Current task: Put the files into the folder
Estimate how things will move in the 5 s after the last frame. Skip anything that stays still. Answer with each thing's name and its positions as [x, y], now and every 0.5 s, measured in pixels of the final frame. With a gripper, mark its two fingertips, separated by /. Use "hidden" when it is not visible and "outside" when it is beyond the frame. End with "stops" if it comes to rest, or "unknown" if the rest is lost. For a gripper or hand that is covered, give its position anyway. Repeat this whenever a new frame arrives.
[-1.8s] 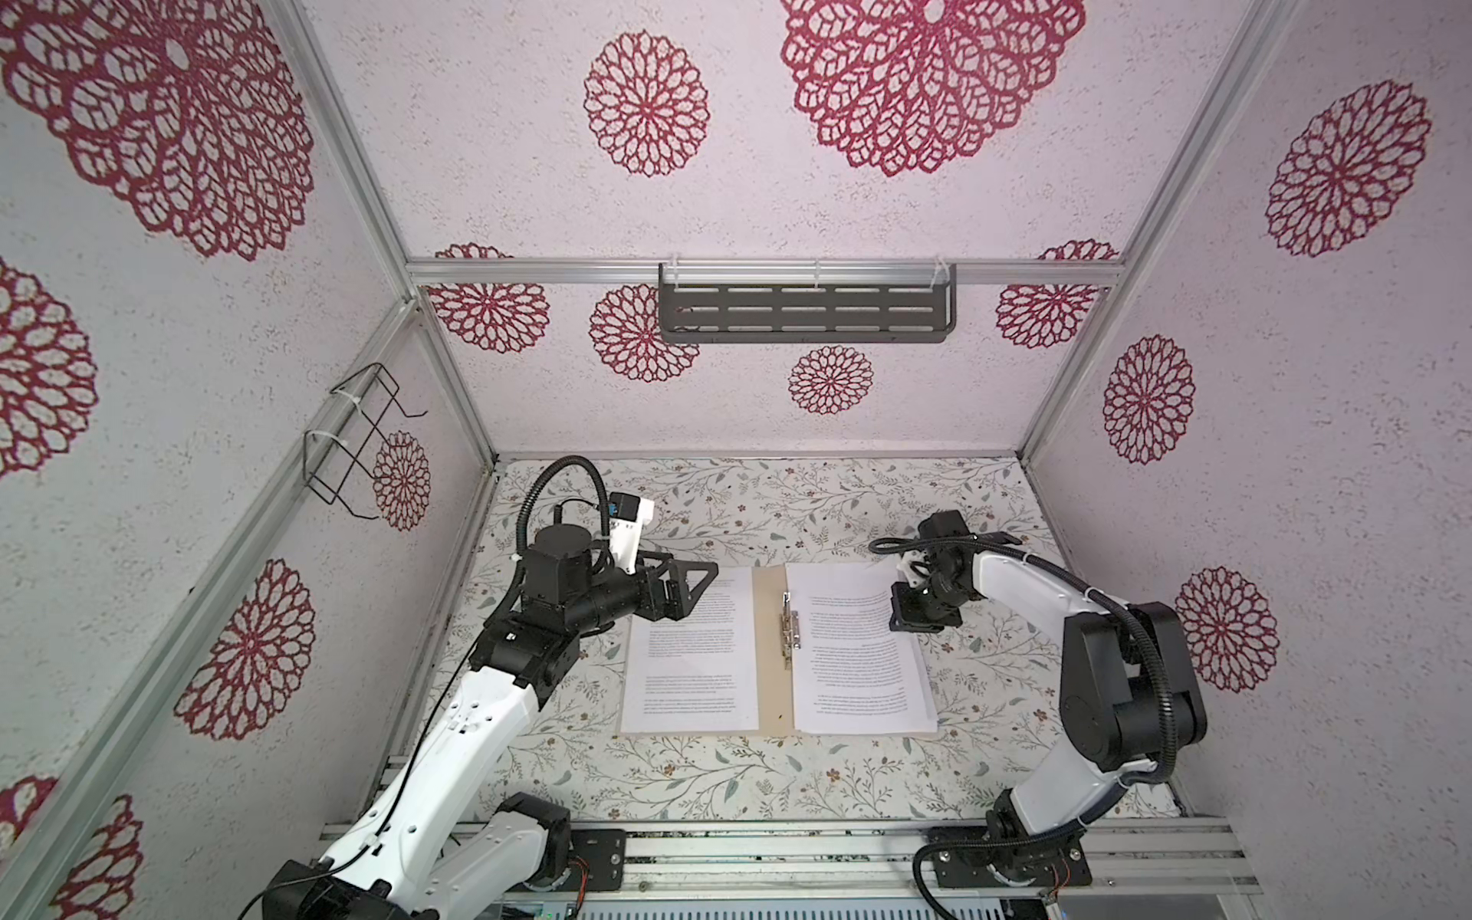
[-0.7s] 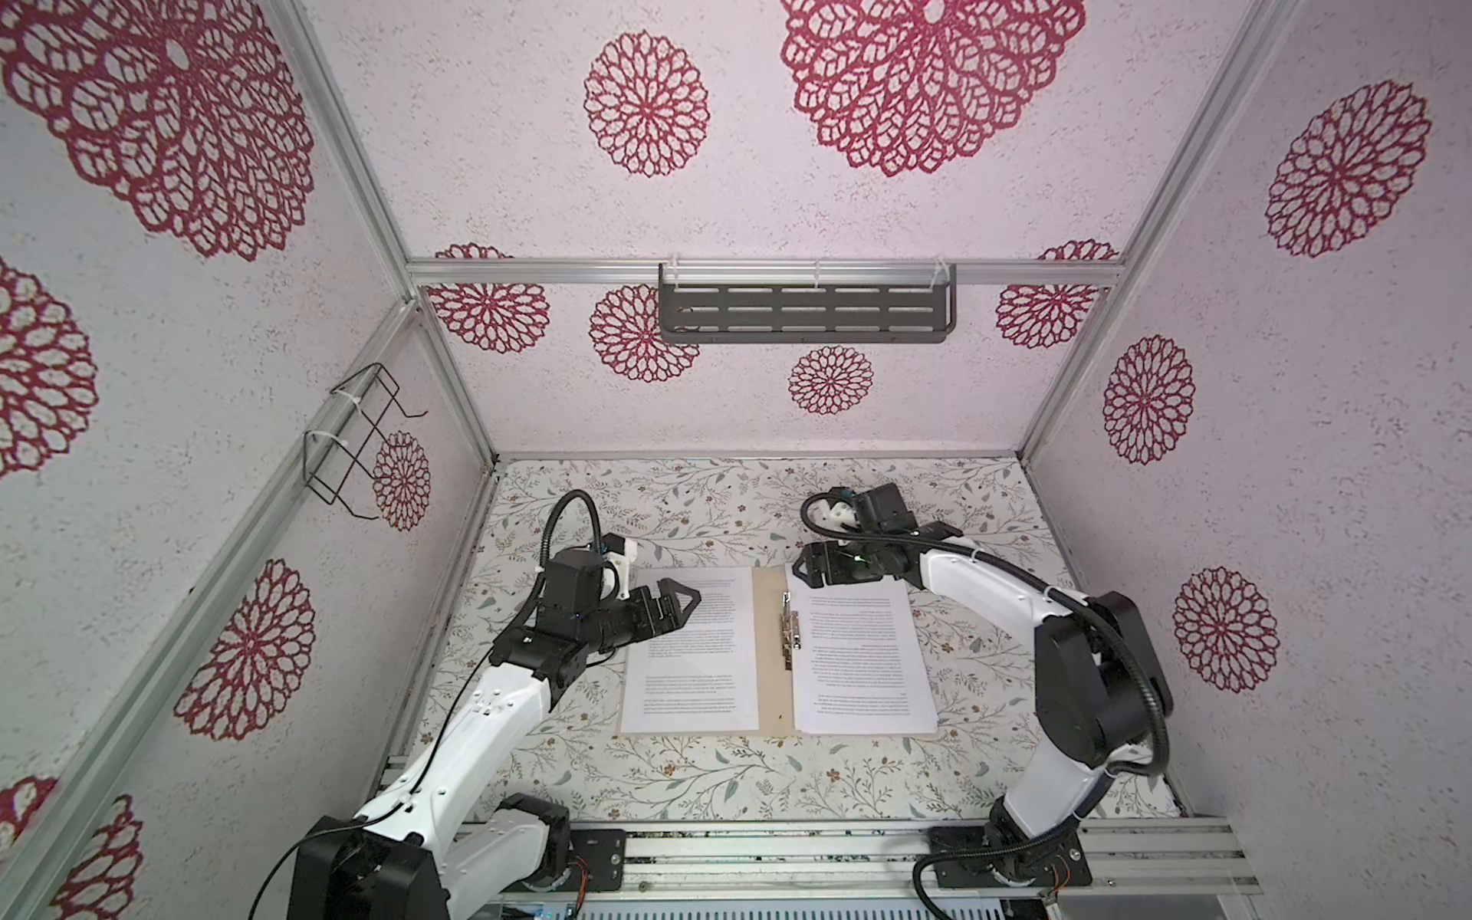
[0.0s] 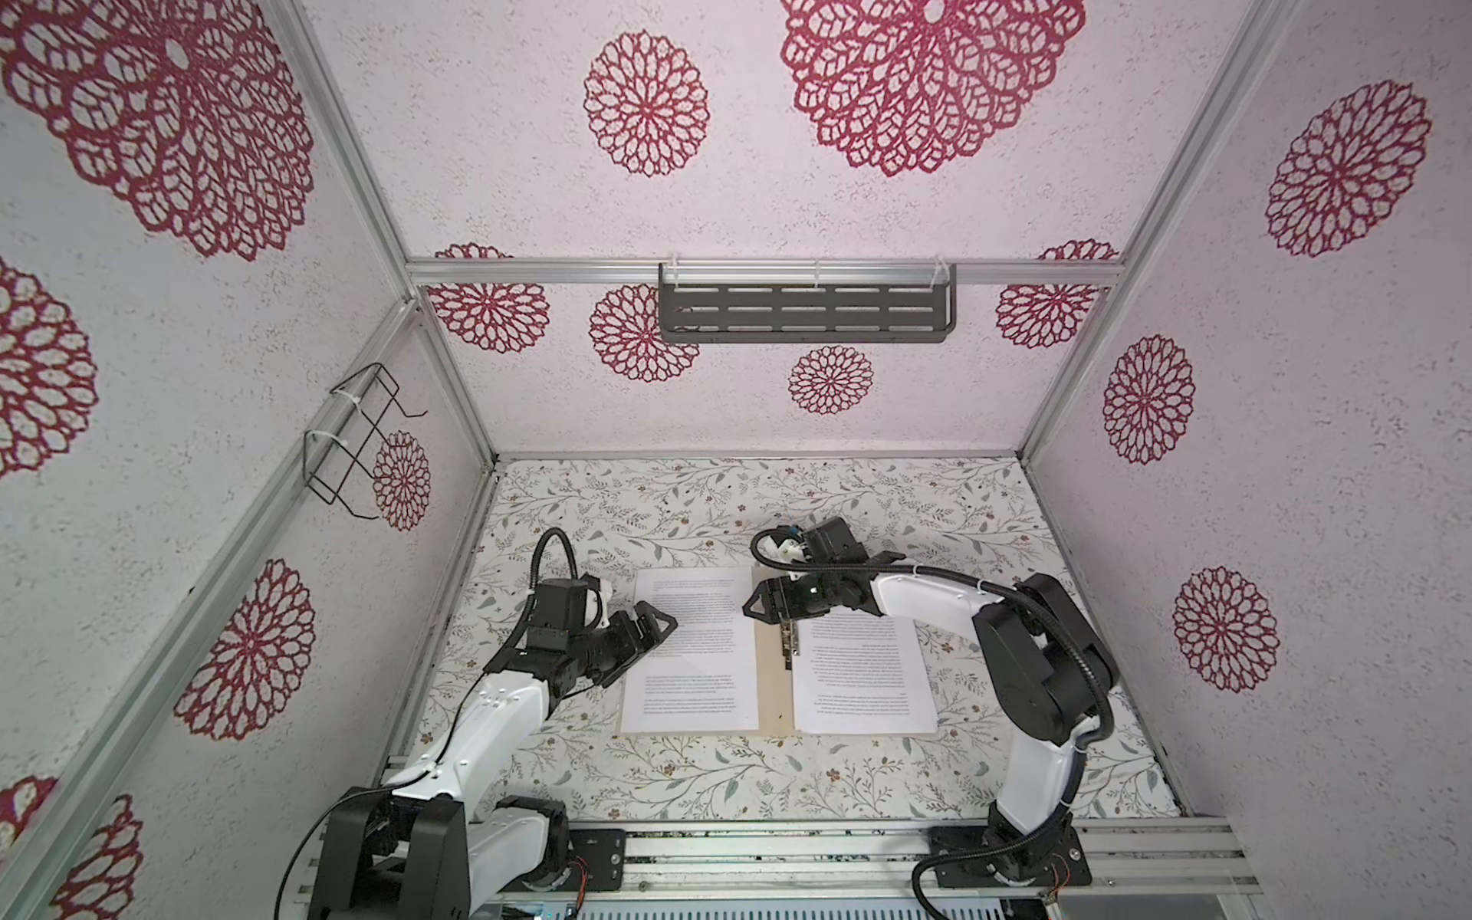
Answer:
printed white paper sheets: [860, 649] [860, 649] [860, 649] [860, 649] [860, 649] [860, 649] [860, 649] [860, 647] [860, 645] [857, 631] [851, 608]
robot's left gripper: [639, 654]/[675, 623] [642, 648]/[676, 617] [662, 637]/[702, 613] [664, 663]/[705, 639] stops
robot's right gripper: [744, 611]/[774, 607] [762, 604]/[808, 599] [823, 600]/[864, 621] [786, 628]/[797, 640] [784, 629]/[790, 638] [786, 628]/[792, 636] [786, 629]/[792, 637] [786, 629]/[790, 636] [791, 635]/[795, 641] [794, 636]/[795, 637] [793, 616]/[794, 617]

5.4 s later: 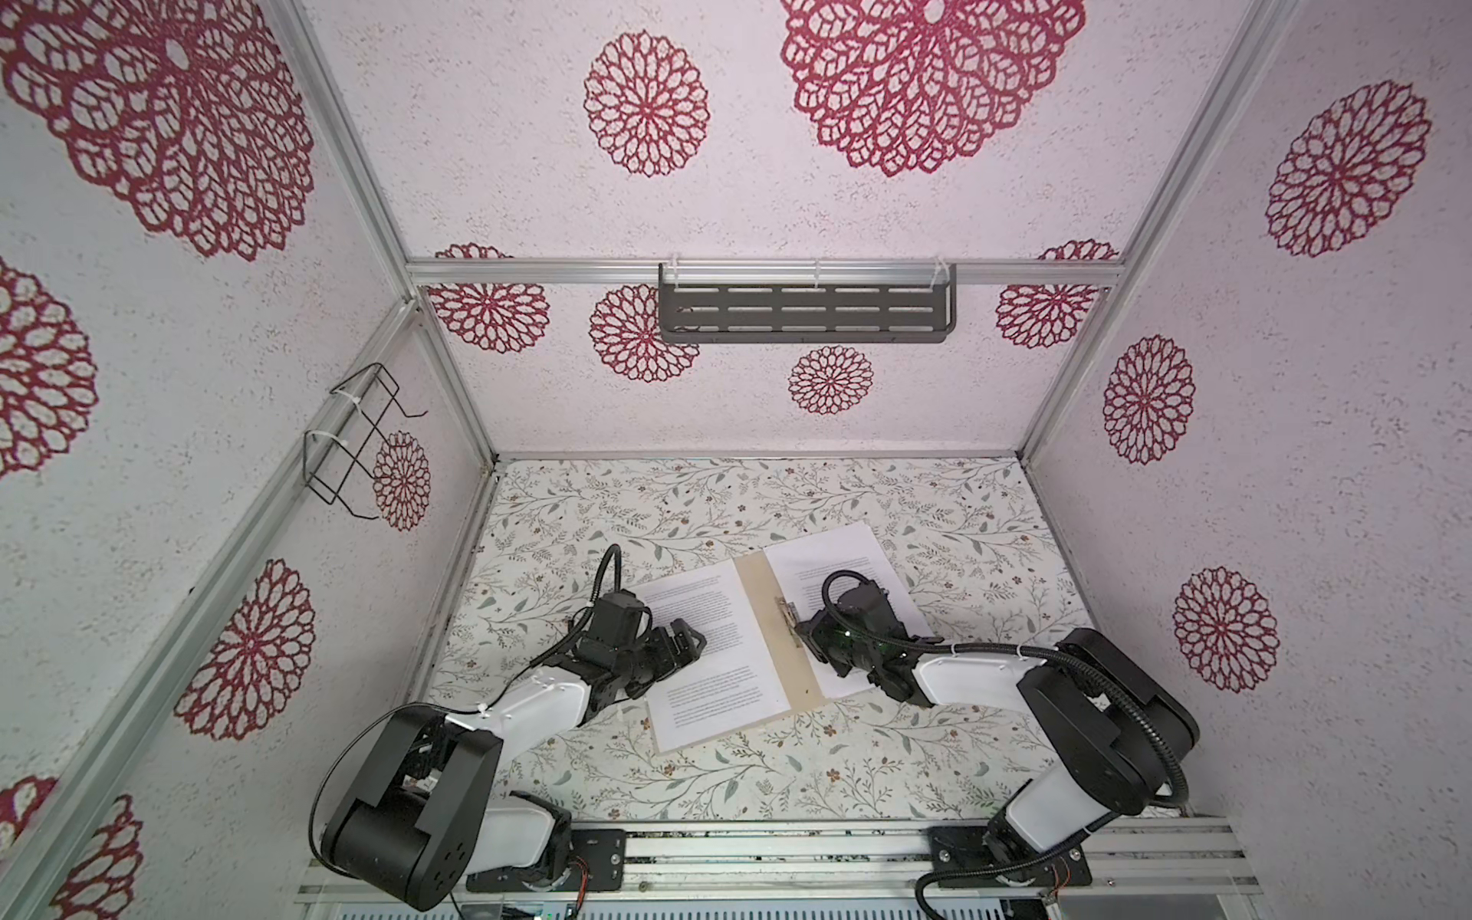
tan folder with metal clip: [780, 632] [782, 632] [784, 628] [788, 622] [793, 615] [806, 598] [814, 599] [814, 604] stops
printed white paper sheets: [851, 609] [853, 609] [856, 603] [858, 595] [860, 585] [882, 596] [891, 606] [892, 609] [891, 615] stops
robot's left gripper: [662, 669]/[702, 641] [656, 671]/[697, 641] [656, 671]/[697, 642] [658, 669]/[698, 639] [659, 665]/[700, 636] [666, 643]/[711, 618] [700, 635]/[745, 613] [712, 635]/[754, 616] [710, 637]/[753, 618] [701, 633]/[740, 609] [650, 590]/[693, 566]
robot's right gripper: [800, 629]/[801, 630] [804, 639]/[805, 640] [805, 635]/[806, 635] [810, 629]/[812, 630] [817, 630]/[818, 631] [824, 623]/[825, 624] [828, 623]/[829, 624] [824, 622]/[825, 623] [819, 626]/[822, 628] [822, 629]/[852, 639] [930, 616]/[963, 641]

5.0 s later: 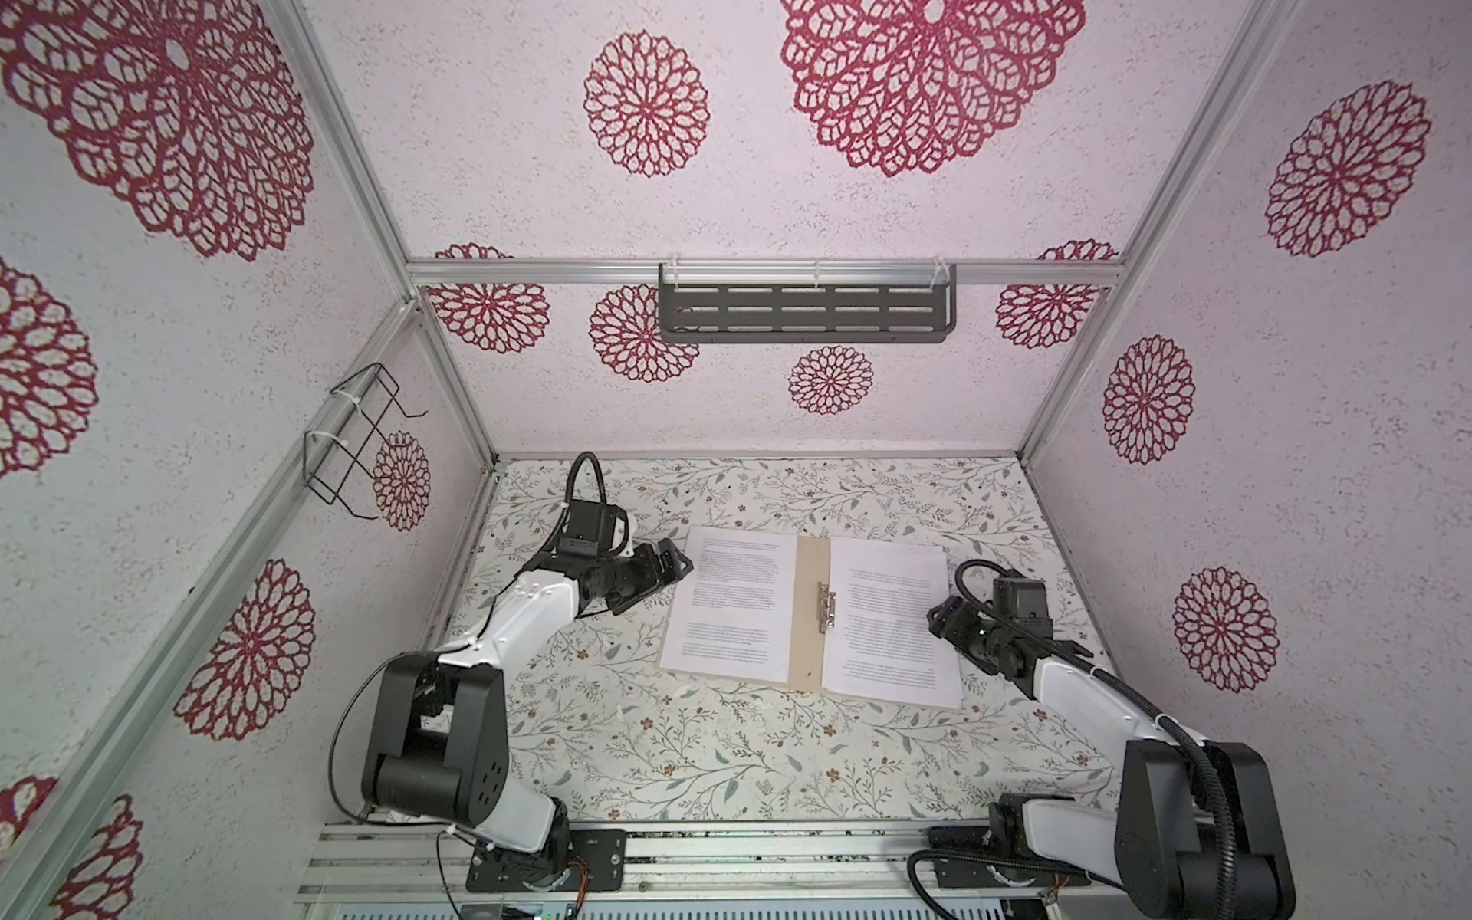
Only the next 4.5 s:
tan folder with metal clip: [812, 612] [812, 612] [812, 610] [806, 604] [777, 587] [745, 579] stops
printed white paper sheets: [890, 621] [890, 621] [890, 615] [867, 611] [833, 607] hidden hidden hidden hidden hidden
robot's left gripper: [650, 591]/[692, 566] [663, 602]/[706, 581] [675, 598]/[715, 576] [692, 559]/[721, 532] [752, 566]/[784, 545] [706, 546]/[737, 522] [493, 611]/[544, 575] [488, 589]/[543, 565] [499, 575]/[556, 557] [496, 574]/[553, 555]
robot's right gripper: [928, 614]/[961, 639] [933, 617]/[962, 642] [923, 606]/[951, 628] [906, 604]/[933, 621] [811, 588]/[844, 603] [915, 526]/[955, 555] [981, 622]/[1039, 647] [997, 577]/[1049, 602] [939, 588]/[994, 593] [942, 583]/[999, 587]

